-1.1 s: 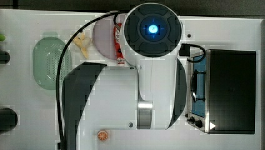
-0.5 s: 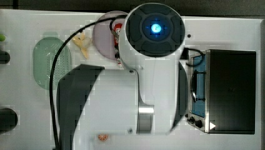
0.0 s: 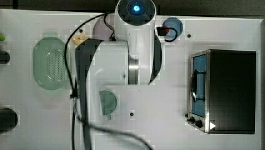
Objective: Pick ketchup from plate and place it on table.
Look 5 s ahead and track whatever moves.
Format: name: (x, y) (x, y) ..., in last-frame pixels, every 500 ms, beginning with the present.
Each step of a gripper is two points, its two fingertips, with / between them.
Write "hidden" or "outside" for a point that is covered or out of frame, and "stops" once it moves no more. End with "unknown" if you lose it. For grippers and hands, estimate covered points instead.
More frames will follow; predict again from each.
red ketchup bottle: hidden (121, 43) (121, 43) (121, 43) (121, 43) (120, 42) (120, 40) hidden (145, 39) (150, 68) hidden
gripper: (139, 60)/(119, 47) (138, 57)/(120, 50) (134, 42)/(116, 39) (128, 41)/(111, 39) (128, 42)/(112, 40) (127, 42)/(115, 41) (127, 41)/(116, 40) (132, 30)/(118, 28) (149, 40)/(133, 35) (157, 77)/(144, 71) (149, 92)/(137, 88)

